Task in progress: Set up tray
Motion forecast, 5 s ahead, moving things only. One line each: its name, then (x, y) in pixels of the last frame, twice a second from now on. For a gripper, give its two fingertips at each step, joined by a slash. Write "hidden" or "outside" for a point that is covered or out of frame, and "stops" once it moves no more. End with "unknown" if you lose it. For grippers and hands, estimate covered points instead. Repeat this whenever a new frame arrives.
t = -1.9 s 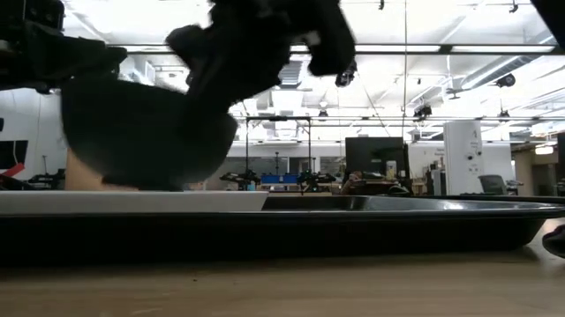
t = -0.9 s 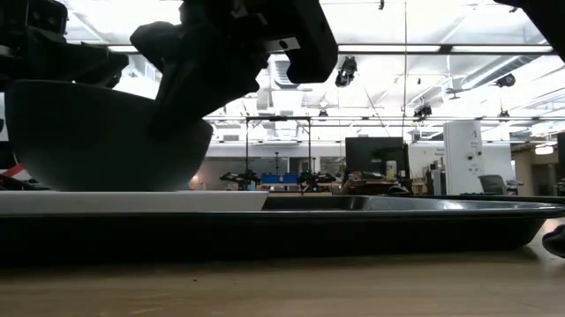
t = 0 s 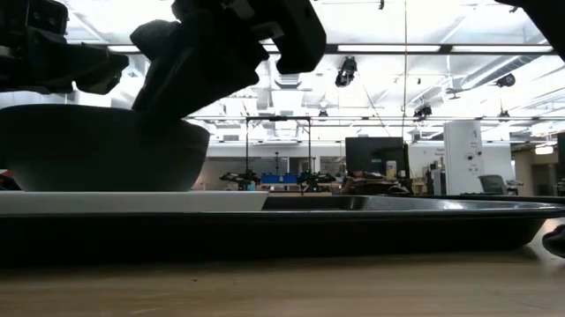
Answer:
robot's right gripper: (154, 123)/(142, 123) (164, 123)/(144, 123) (189, 108)/(166, 112) (222, 132)/(201, 134) (235, 122)/(215, 126) (252, 129)/(234, 131) (303, 143)/(282, 154) (341, 107)/(321, 120) (389, 70)/(364, 85) (452, 128)/(427, 142) (553, 108)/(509, 139)

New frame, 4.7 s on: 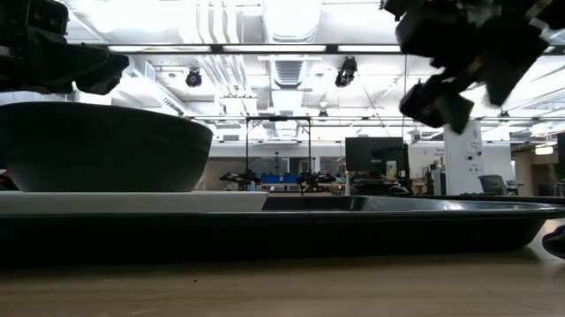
gray folded cloth napkin: (556, 241) (556, 241) (556, 241) (559, 243) hidden hidden (496, 180) (459, 180) (411, 181) (384, 186) (366, 188)
robot's right gripper: (489, 106)/(458, 131) outside/(540, 150) outside outside outside outside outside (436, 119)/(436, 119) (372, 124)/(372, 124) (337, 152)/(337, 152) (322, 165)/(322, 165)

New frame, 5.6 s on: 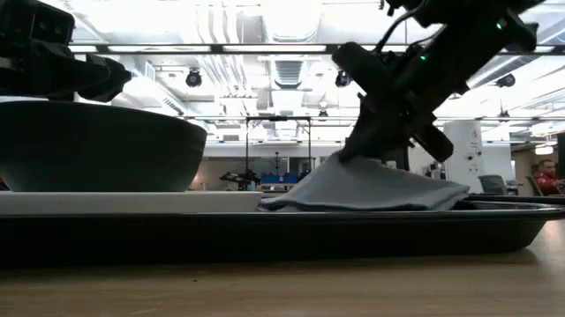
gray folded cloth napkin: (364, 188) (363, 193) (361, 200) (370, 202) (366, 201) (363, 201) stops
robot's right gripper: (343, 161)/(343, 161) (352, 176)/(352, 176) (371, 181)/(371, 181) (399, 198)/(399, 198) (383, 190)/(383, 190) (377, 192)/(377, 192) (378, 196)/(384, 196) (369, 196)/(391, 195) (371, 181)/(393, 179) (355, 162)/(373, 160) (347, 160)/(362, 155)

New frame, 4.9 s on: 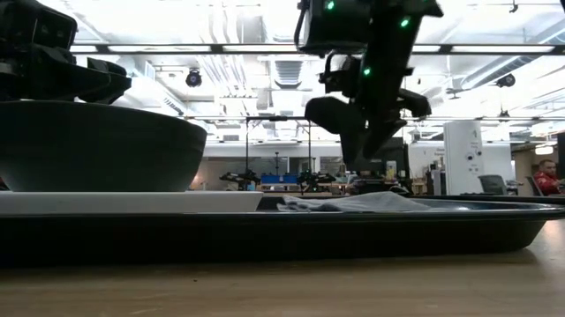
robot's right gripper: (349, 163)/(365, 159) (350, 161)/(363, 155) (382, 166)/(394, 160) (363, 148)/(373, 151) (361, 160)/(370, 161) (356, 160)/(361, 160) (351, 186)/(355, 186) (350, 200)/(353, 199) (352, 202)/(355, 202) (350, 199)/(353, 199) (353, 191)/(355, 191)

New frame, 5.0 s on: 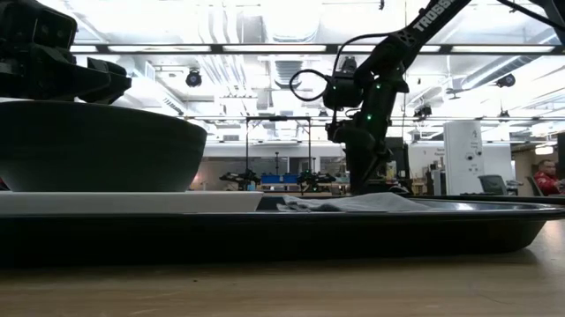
robot's right gripper: (353, 191)/(355, 191) (358, 214)/(361, 215) (352, 209)/(354, 209) (340, 194)/(343, 195) (343, 194)/(347, 195) (350, 196)/(354, 197) (360, 213)/(363, 214) (363, 214)/(364, 214) (359, 209)/(360, 209) (348, 195)/(348, 195) (337, 174)/(338, 174)

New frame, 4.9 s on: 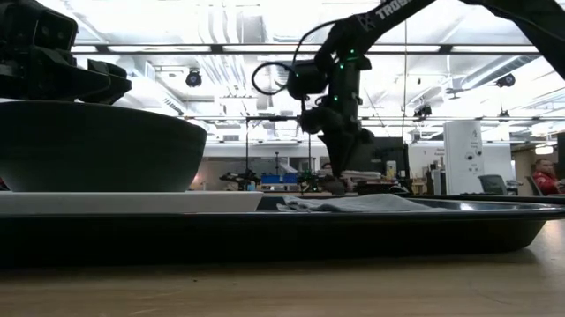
fork with pale handle: (335, 173) (330, 167) (328, 165) (327, 159) (345, 156) (356, 180) (360, 186) (361, 201) (359, 207) stops
robot's right gripper: (338, 176)/(338, 176) (332, 171)/(332, 171) (329, 168)/(330, 168) (321, 161)/(323, 161) (337, 153)/(339, 153) (350, 182)/(352, 182) (358, 191)/(360, 191) (361, 218)/(363, 218) (358, 217)/(360, 217) (354, 214)/(356, 214) (357, 210)/(359, 210)

